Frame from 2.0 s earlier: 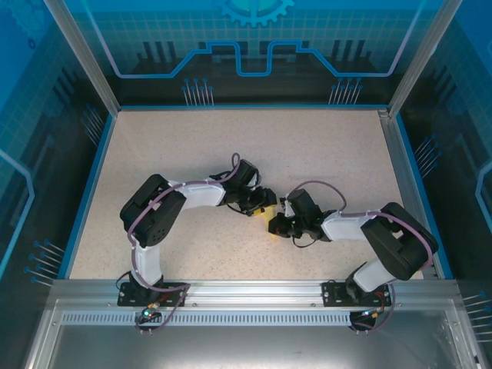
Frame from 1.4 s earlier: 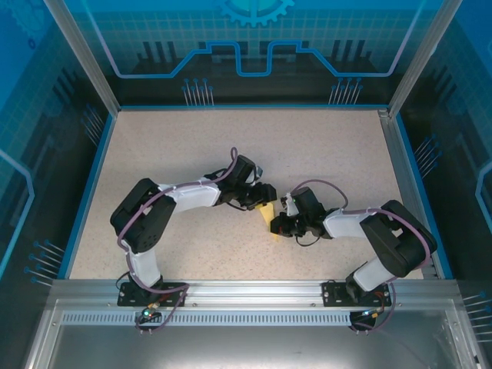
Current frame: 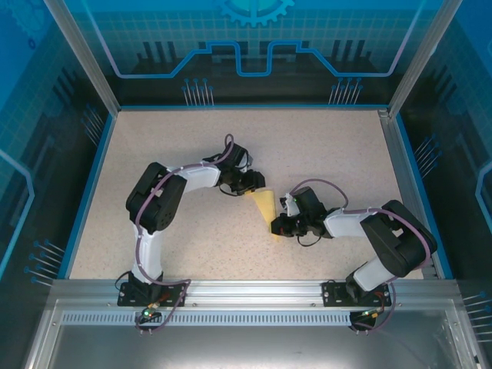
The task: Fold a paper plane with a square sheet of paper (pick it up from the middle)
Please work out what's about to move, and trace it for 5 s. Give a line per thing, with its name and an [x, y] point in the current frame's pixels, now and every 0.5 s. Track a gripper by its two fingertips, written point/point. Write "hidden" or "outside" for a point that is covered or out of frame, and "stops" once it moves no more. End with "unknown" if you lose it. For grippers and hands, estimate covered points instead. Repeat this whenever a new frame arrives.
robot's left gripper: [253, 190]/[262, 187] [247, 179]/[257, 175] [269, 200]/[276, 198] [264, 207]/[271, 205] [263, 207]/[271, 205] [263, 207]/[270, 205] [263, 207]/[270, 205] [263, 207]/[270, 205] [263, 207]/[271, 205] [259, 203]/[268, 200] [244, 191]/[254, 188]
robot's right gripper: [271, 231]/[271, 231] [272, 231]/[272, 231] [272, 231]/[272, 231] [272, 231]/[273, 231] [266, 223]/[268, 224] [271, 233]/[274, 233] [279, 243]/[282, 244] [277, 227]/[283, 228] [269, 225]/[273, 225] [269, 230]/[271, 231] [268, 230]/[269, 230]

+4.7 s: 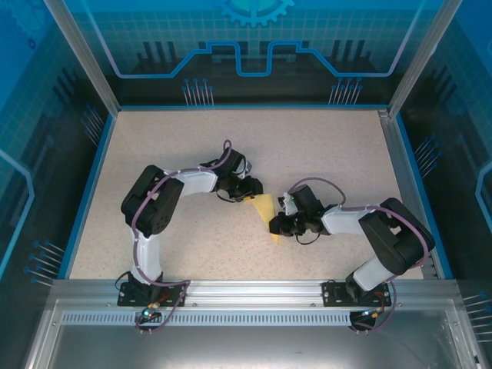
robot's left gripper: [252, 197]/[261, 194] [239, 186]/[249, 182] [246, 204]/[262, 201] [250, 209]/[268, 207] [253, 211]/[272, 209] [251, 212]/[261, 211] [249, 214]/[254, 214] [249, 214]/[254, 213] [249, 213]/[254, 213] [249, 214]/[253, 213] [243, 211]/[252, 210]
robot's right gripper: [269, 230]/[270, 231] [266, 231]/[269, 231] [285, 214]/[293, 216] [291, 223]/[300, 227] [288, 224]/[298, 228] [285, 225]/[295, 228] [271, 221]/[280, 223] [263, 221]/[272, 223] [262, 222]/[272, 223] [263, 224]/[268, 224] [265, 221]/[266, 220]

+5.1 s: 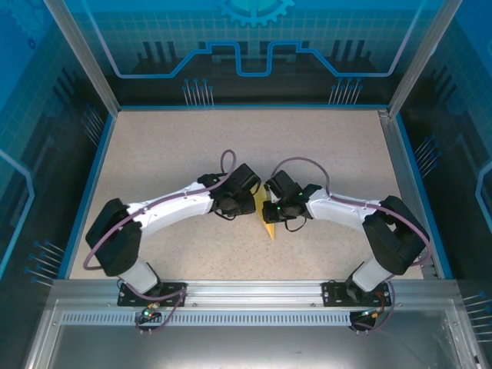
yellow paper plane: [264, 208] [264, 197] [261, 200] [259, 200] [258, 198] [258, 190] stops
robot's left gripper: [240, 209]/[249, 207] [219, 209]/[228, 205] [215, 208]/[224, 204] [214, 208]/[224, 203] [210, 208]/[220, 203] [209, 207]/[218, 202] [207, 207]/[217, 202] [189, 200]/[205, 192] [166, 201]/[193, 188] [146, 186]/[173, 176] [152, 180]/[179, 175]
robot's right gripper: [266, 216]/[267, 216] [266, 204]/[268, 204] [263, 209]/[267, 208] [260, 209]/[267, 208] [260, 208]/[266, 207] [259, 196]/[264, 196] [257, 195]/[264, 195] [276, 171]/[297, 171] [333, 189]/[358, 191] [321, 174]/[344, 172] [316, 174]/[342, 170]

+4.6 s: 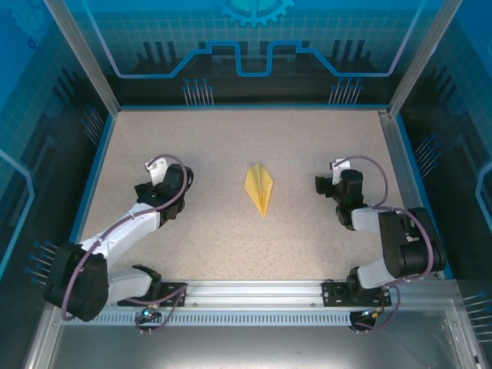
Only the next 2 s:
robot's left gripper: [143, 185]/[170, 176] [158, 178]/[185, 177] [157, 175]/[183, 173] stops

